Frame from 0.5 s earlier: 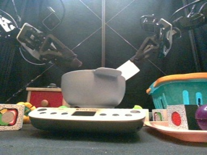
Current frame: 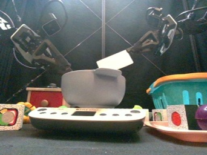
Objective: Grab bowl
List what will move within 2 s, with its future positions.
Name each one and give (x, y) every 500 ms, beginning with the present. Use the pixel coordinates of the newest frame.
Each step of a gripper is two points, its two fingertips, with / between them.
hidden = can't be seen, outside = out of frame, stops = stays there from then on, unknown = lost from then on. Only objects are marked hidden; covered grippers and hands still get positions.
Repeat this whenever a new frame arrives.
gray bowl: (93, 88) (93, 88) (92, 87) (81, 80) (69, 73)
toy cleaver with white blade: (118, 60) (121, 63) (122, 64) (123, 66) (123, 67)
left gripper: (71, 66)/(72, 74) (79, 76)/(70, 82) (74, 84)/(70, 87) (70, 81)/(67, 84) (67, 78)/(64, 81)
right gripper: (127, 50)/(130, 53) (130, 52)/(133, 55) (130, 53)/(133, 57) (130, 55)/(134, 58) (131, 56)/(134, 59)

